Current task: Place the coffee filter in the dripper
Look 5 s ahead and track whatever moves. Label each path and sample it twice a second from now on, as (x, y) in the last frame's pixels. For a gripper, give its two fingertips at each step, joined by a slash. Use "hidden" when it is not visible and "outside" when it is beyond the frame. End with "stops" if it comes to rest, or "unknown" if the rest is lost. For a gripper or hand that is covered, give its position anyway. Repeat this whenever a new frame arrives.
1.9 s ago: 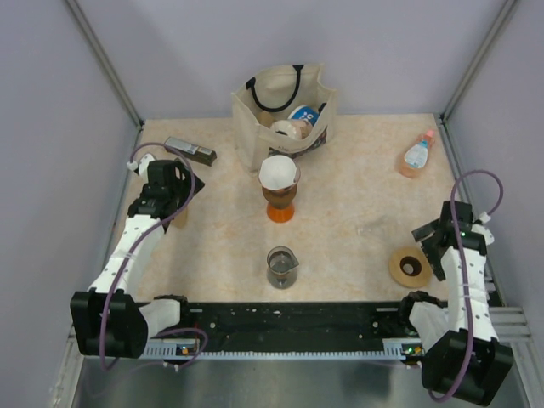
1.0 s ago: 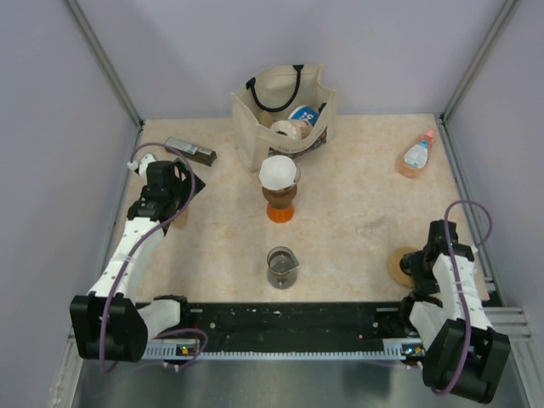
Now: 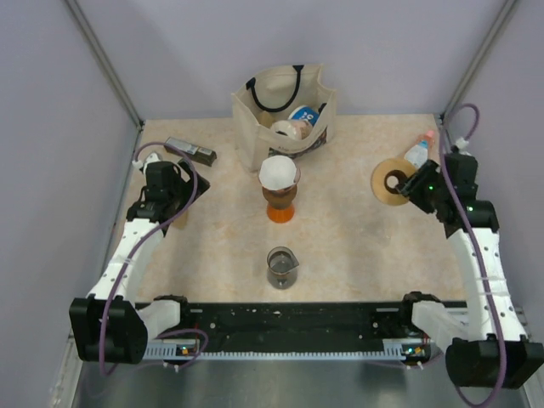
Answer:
wooden ring holder: (394, 182) (321, 210) (290, 246) (284, 254) stops
clear glass dripper cone: (375, 229) (375, 229) (375, 229) (375, 229) (375, 229) (375, 229) (375, 229) (375, 229) (375, 229) (366, 210) (352, 179)
robot's left gripper: (185, 201)/(206, 182) (185, 207)/(207, 188) (188, 214)/(211, 197) (189, 214)/(212, 198) (190, 215)/(212, 199) (188, 215)/(211, 199) (180, 217)/(202, 199) (176, 225)/(199, 205) stops
robot's right gripper: (401, 187)/(411, 194) (327, 211)/(339, 209) (293, 244)/(302, 237) (290, 252)/(298, 245) (290, 253)/(299, 246) (284, 256)/(300, 243) (284, 238)/(308, 220) (351, 205)/(379, 211) (365, 212)/(389, 225) (374, 219)/(374, 220) (352, 181)/(352, 181)

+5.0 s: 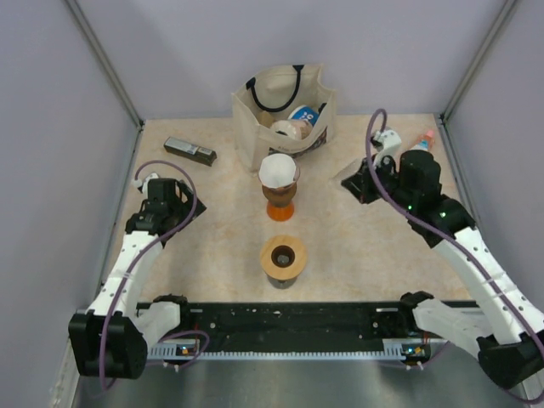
clear glass dripper cone: (350, 176) (286, 242) (284, 250) (283, 252) hidden hidden (283, 253) stops
robot's left gripper: (178, 226)/(201, 207) (181, 225)/(204, 207) (182, 224)/(205, 206) (186, 223)/(209, 206) (192, 222)/(214, 205) (197, 219)/(218, 203) (213, 218)/(234, 206) (244, 219)/(266, 215) (259, 235)/(273, 234) (267, 243)/(273, 243) (269, 247)/(270, 247)
robot's right gripper: (344, 181)/(344, 181) (294, 242)/(294, 241) (292, 245)/(291, 244) (286, 257)/(286, 256) (283, 262)/(283, 260) (288, 270)/(285, 256) (278, 256)/(281, 217) (295, 212)/(319, 199) (293, 234)/(303, 230) (294, 241)/(297, 239) (290, 240)/(291, 239)

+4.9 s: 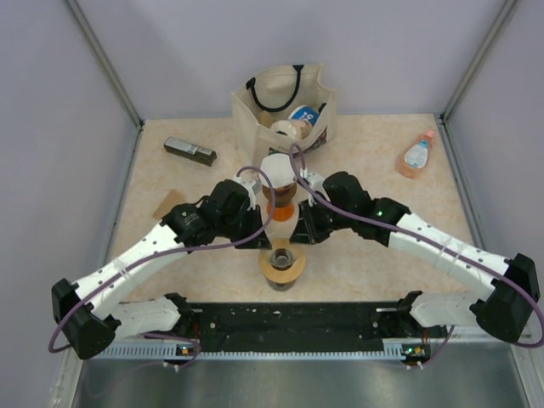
wooden ring holder: (282, 260) (284, 257) (287, 250) stops
clear glass dripper cone: (282, 256) (284, 253) (287, 247) stops
gray glass carafe: (281, 269) (283, 266) (286, 260) stops
robot's left gripper: (270, 247)/(271, 247) (270, 245)/(271, 245) (274, 240)/(274, 240) (275, 236)/(276, 236) (277, 234)/(278, 234) (277, 236)/(280, 236) (267, 234)/(281, 235) (248, 222)/(278, 223) (217, 210)/(250, 206) (163, 217)/(188, 197) (162, 223)/(185, 205)
robot's right gripper: (291, 240)/(292, 239) (292, 237)/(293, 236) (292, 230)/(293, 229) (295, 226)/(296, 225) (296, 224)/(297, 223) (295, 228)/(298, 225) (293, 237)/(303, 229) (288, 235)/(311, 216) (307, 201)/(335, 190) (351, 179)/(382, 180) (364, 181)/(394, 187)

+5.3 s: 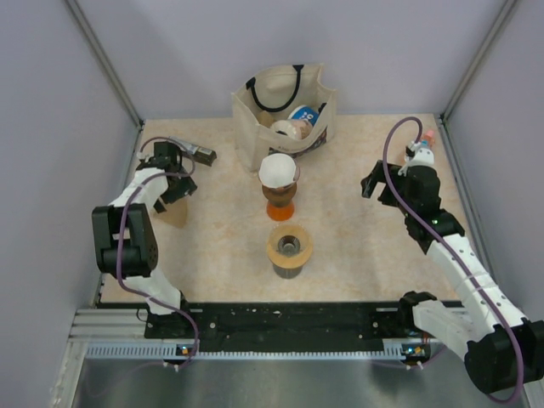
brown paper coffee filter: (172, 210) (172, 210) (171, 211) (170, 214) (171, 218) (174, 217) (174, 217) (185, 214) (200, 212) stops
robot's left gripper: (165, 210)/(188, 195) (167, 210)/(187, 202) (172, 208)/(184, 204) (178, 206)/(179, 205) (185, 208)/(185, 208) (185, 199)/(195, 193) (147, 226)/(156, 212) (169, 218)/(170, 216) (186, 226)/(186, 225) stops
robot's right gripper: (364, 181)/(394, 187) (363, 179)/(392, 185) (361, 180)/(389, 185) (361, 180)/(389, 185) (361, 180)/(390, 185) (355, 180)/(382, 182) (279, 175)/(305, 161) (208, 182)/(232, 166) (197, 203)/(222, 192) (192, 212)/(215, 199) (184, 215)/(203, 203)

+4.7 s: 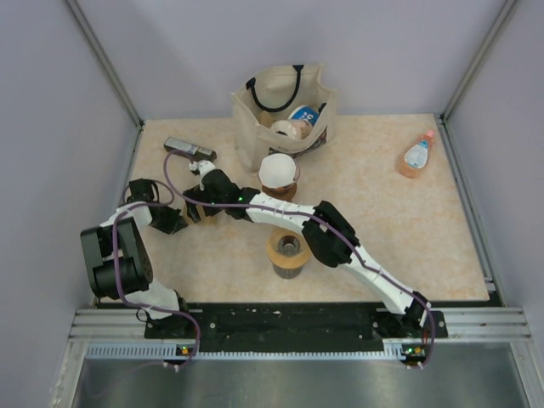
brown paper coffee filter: (201, 211) (201, 211) (200, 211) (197, 212) (198, 183) (239, 145) (274, 189) (285, 210) (285, 218) stops
robot's left gripper: (186, 226)/(187, 225) (186, 226)/(187, 225) (186, 226)/(187, 225) (186, 226)/(187, 225) (171, 230)/(176, 221) (161, 216)/(178, 192) (194, 207)/(214, 188) (219, 191)/(240, 176) (266, 187)/(286, 198) (269, 192)/(286, 205) (273, 195)/(286, 208)
robot's right gripper: (188, 215)/(209, 202) (183, 215)/(200, 205) (193, 211)/(206, 204) (199, 212)/(201, 210) (200, 190)/(200, 190) (251, 147)/(251, 146) (297, 193)/(297, 192) (297, 207)/(297, 207) (292, 217)/(292, 216) stops

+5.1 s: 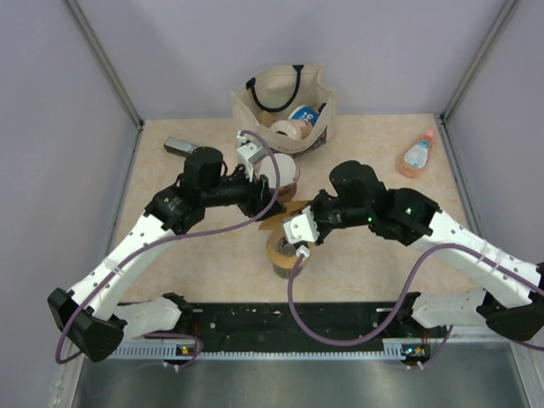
brown paper coffee filter: (284, 217) (284, 207) (283, 193) (287, 207) (287, 224) (288, 228) (285, 229) (284, 230) (283, 231) (285, 233) (287, 235)
robot's left gripper: (275, 197)/(286, 208) (279, 191)/(279, 191) (272, 178)/(272, 178) (277, 195)/(277, 195) (281, 217)/(281, 217) (277, 218)/(286, 223) (246, 196)/(275, 206) (192, 195)/(223, 187) (195, 201)/(224, 192) stops
robot's right gripper: (291, 215)/(290, 214) (291, 217)/(290, 216) (298, 220)/(298, 220) (303, 207)/(319, 164) (308, 159)/(345, 133) (313, 166)/(350, 146) (307, 176)/(341, 162) (274, 208)/(291, 194) (283, 231)/(291, 223) (284, 237)/(290, 230) (286, 241)/(289, 237)

